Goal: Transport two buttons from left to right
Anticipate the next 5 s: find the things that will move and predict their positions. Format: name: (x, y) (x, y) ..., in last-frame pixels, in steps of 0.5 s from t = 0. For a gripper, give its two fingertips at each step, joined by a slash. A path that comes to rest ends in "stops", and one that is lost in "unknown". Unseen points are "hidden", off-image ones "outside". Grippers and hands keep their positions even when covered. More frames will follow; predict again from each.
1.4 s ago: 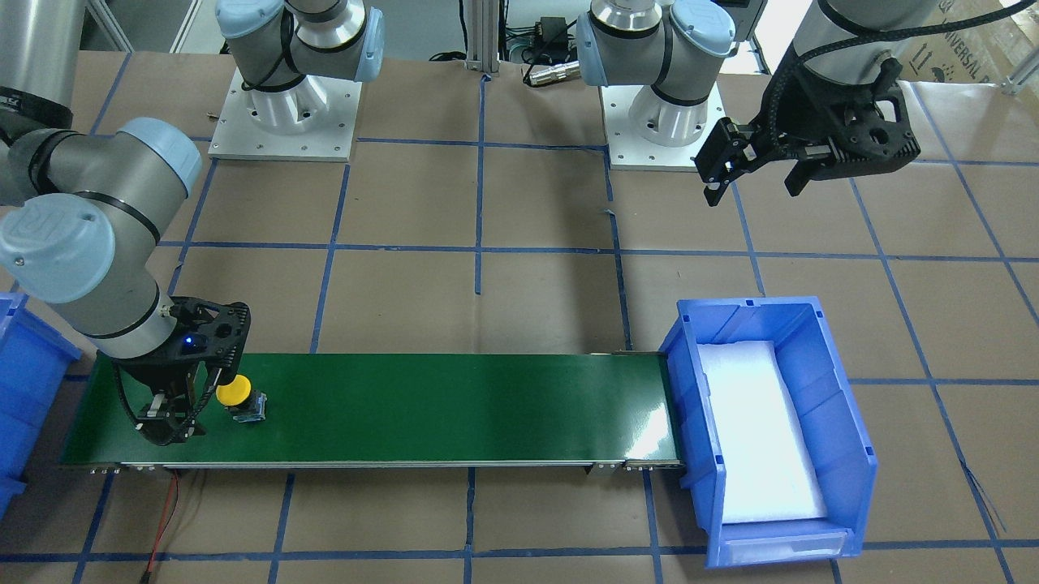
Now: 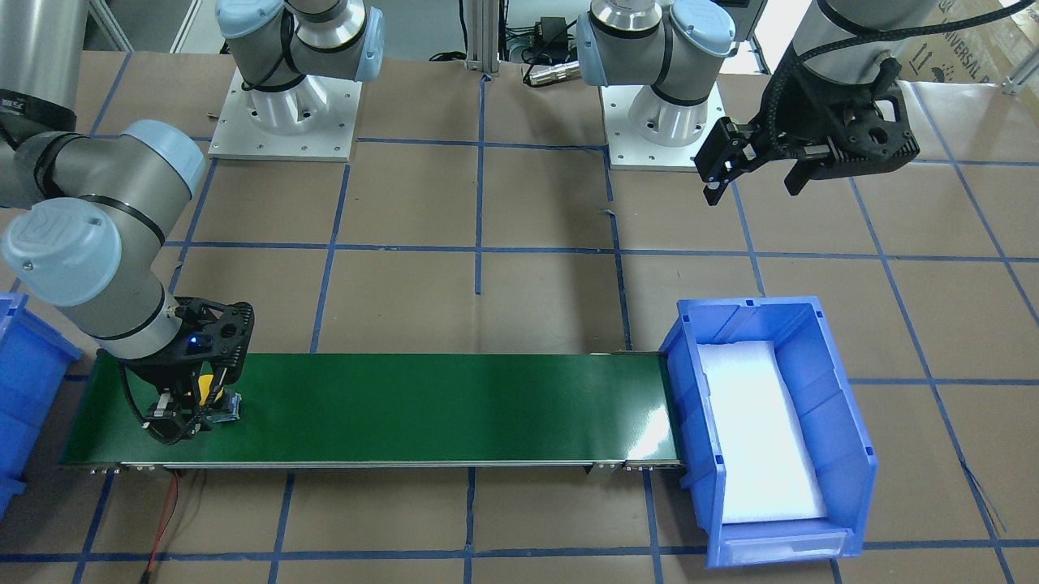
yellow push button: (218, 399) (212, 398) (168, 401) (120, 406) hidden hidden hidden hidden hidden hidden hidden
robot's right gripper: (223, 366)/(205, 427) (218, 378)/(206, 421) (182, 394)/(174, 417) (32, 394)/(18, 420) outside outside outside outside outside outside outside

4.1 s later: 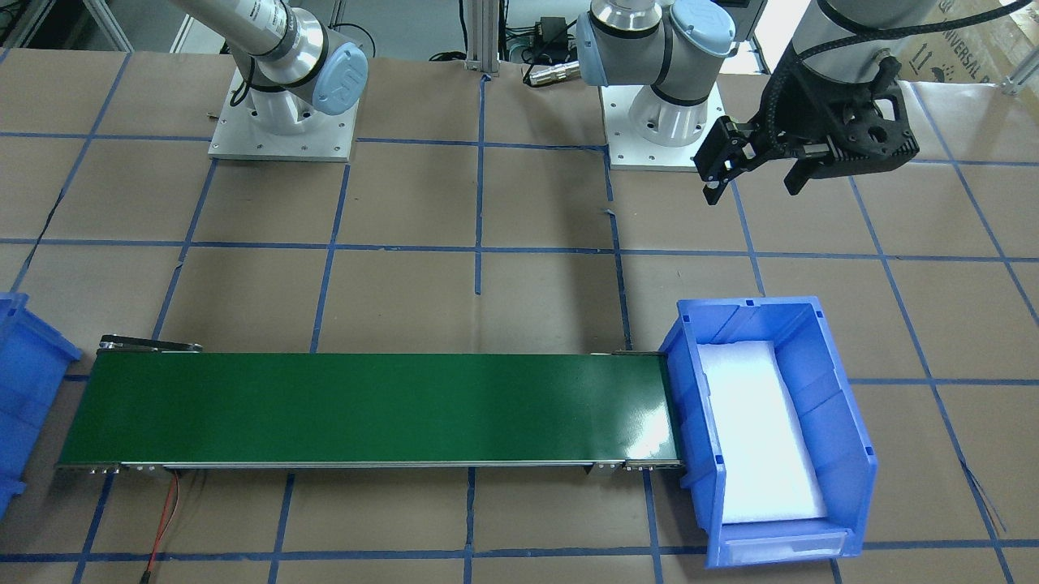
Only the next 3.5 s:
robot's right gripper: outside outside outside (107, 273)/(57, 342) (273, 257)/(214, 317) (318, 264)/(238, 300) (282, 269)/(191, 284) (262, 260)/(171, 271)

